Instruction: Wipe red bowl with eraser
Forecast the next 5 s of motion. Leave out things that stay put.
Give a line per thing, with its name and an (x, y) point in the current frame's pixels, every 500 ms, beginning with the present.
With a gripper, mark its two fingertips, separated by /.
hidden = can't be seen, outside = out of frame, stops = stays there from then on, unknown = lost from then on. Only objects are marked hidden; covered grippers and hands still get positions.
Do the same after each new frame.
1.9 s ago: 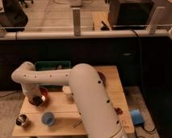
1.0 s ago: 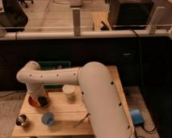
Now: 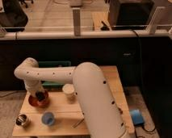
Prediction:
black eraser: (40, 97) (38, 99) (37, 102) (37, 104) (41, 103) (45, 99) (42, 96) (36, 99) (35, 104) (38, 104) (43, 101)
robot's right gripper: (36, 96)/(35, 96) (33, 98)/(32, 98) (31, 101)/(30, 101) (31, 104)/(30, 104) (37, 103)/(35, 104) (40, 98)/(39, 98) (36, 95)/(35, 95) (31, 98)/(29, 98) (29, 103)/(28, 104) (33, 104)/(32, 105) (38, 100)/(37, 101)

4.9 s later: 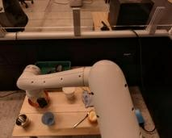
black eraser: (42, 103) (45, 97) (44, 95) (42, 96) (40, 97) (39, 98) stops
robot's right gripper: (37, 102)/(36, 102) (40, 95)/(39, 96) (39, 93)/(37, 94) (34, 95)/(33, 96) (33, 97)/(32, 98) stops

